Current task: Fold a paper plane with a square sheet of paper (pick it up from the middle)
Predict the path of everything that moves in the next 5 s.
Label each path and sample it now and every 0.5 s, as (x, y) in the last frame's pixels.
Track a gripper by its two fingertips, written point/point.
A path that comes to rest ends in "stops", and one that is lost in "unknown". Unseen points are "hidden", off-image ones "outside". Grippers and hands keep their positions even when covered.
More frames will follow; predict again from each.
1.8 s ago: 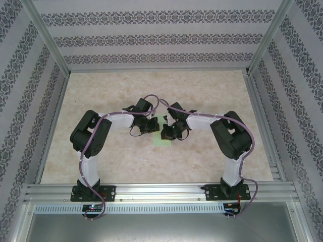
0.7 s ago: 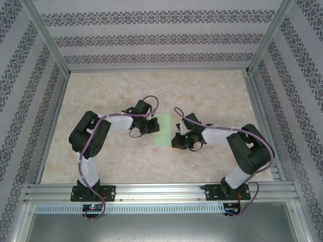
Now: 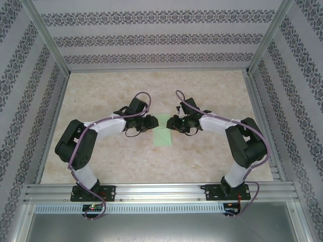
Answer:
light green paper sheet: (162, 130) (163, 130) (163, 130) (164, 130) (163, 129) (153, 116) (142, 110) (145, 110) (151, 116) (156, 122) (156, 122)
robot's left gripper: (153, 127)/(157, 125) (154, 132)/(159, 129) (158, 134)/(163, 131) (161, 132)/(163, 131) (162, 129)/(162, 129) (152, 107)/(153, 107) (143, 111)/(143, 112) (150, 118)/(151, 119) (155, 122)/(158, 125) (163, 112)/(177, 116) (122, 116)/(138, 110)
robot's right gripper: (167, 127)/(172, 129) (167, 128)/(168, 128) (169, 128)/(170, 128) (169, 126)/(174, 128) (179, 109)/(191, 116) (193, 109)/(205, 119) (198, 114)/(211, 124) (205, 117)/(217, 129) (206, 115)/(218, 127) (200, 114)/(212, 124) (156, 113)/(162, 115)

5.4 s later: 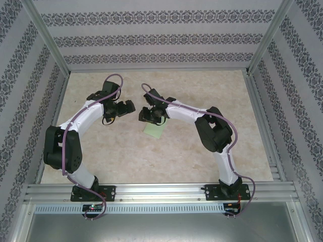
light green paper sheet: (156, 122) (161, 125) (165, 129) stops
robot's left gripper: (116, 118)/(131, 111) (118, 117)/(133, 110) (125, 118)/(138, 111) (155, 124)/(159, 123) (161, 130)/(164, 129) (159, 130)/(161, 130) stops
robot's right gripper: (141, 120)/(146, 121) (144, 128)/(149, 129) (155, 139)/(161, 138) (174, 129)/(182, 133) (173, 132)/(181, 136) (171, 137)/(178, 141) (169, 140)/(175, 144) (166, 137)/(172, 141) (166, 129)/(170, 133) (169, 140)/(171, 142) (173, 140)/(173, 140)

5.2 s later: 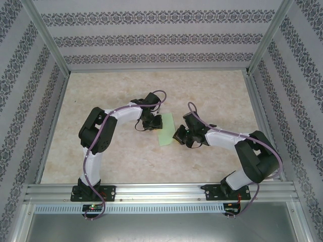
robot's right gripper: (174, 139)/(174, 139) (173, 137)/(173, 137) (166, 130)/(166, 130) (165, 131)/(165, 131) (164, 130)/(164, 131) stops

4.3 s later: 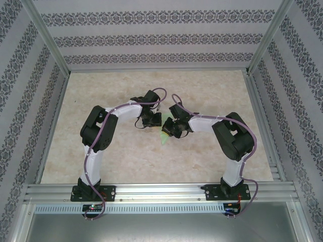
robot's left gripper: (158, 126)/(159, 126) (158, 126)/(159, 126) (148, 120)/(150, 119) (150, 123)/(152, 122) (154, 125)/(155, 125) (160, 129)/(161, 129) (160, 131)/(160, 131) stops

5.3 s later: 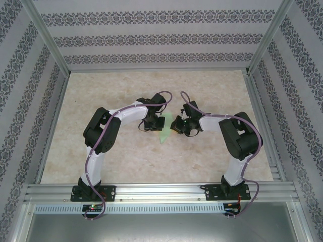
robot's left gripper: (158, 131)/(158, 131) (158, 131)/(158, 131) (158, 131)/(158, 131) (158, 131)/(158, 131) (158, 131)/(158, 131) (158, 131)/(158, 131) (158, 131)/(158, 131) (158, 131)/(158, 131) (158, 131)/(158, 131) (157, 131)/(157, 131) (157, 137)/(157, 137)
robot's right gripper: (171, 129)/(171, 129) (173, 125)/(173, 126) (175, 120)/(175, 120) (162, 138)/(162, 138) (161, 140)/(162, 140) (161, 141)/(161, 141) (160, 144)/(161, 144) (164, 138)/(164, 138) (164, 135)/(165, 135) (166, 135)/(166, 135) (163, 137)/(163, 137)

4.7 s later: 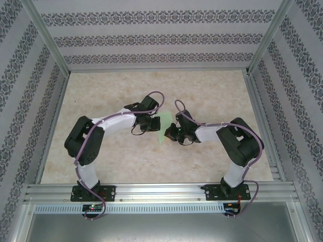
robot's left gripper: (157, 129)/(158, 129) (158, 140)/(158, 140) (160, 142)/(160, 142) (159, 143)/(159, 143) (159, 143)/(159, 143) (158, 143)/(159, 143) (158, 144)/(158, 144) (158, 143)/(158, 143) (158, 130)/(158, 130) (155, 134)/(155, 134) (154, 134)/(154, 134)
robot's right gripper: (165, 136)/(165, 136) (163, 138)/(163, 138) (163, 138)/(163, 138) (164, 138)/(164, 138) (162, 138)/(162, 138) (161, 137)/(161, 137) (167, 130)/(167, 130) (174, 122)/(175, 122) (171, 127)/(176, 130) (166, 131)/(171, 134) (165, 129)/(169, 132)

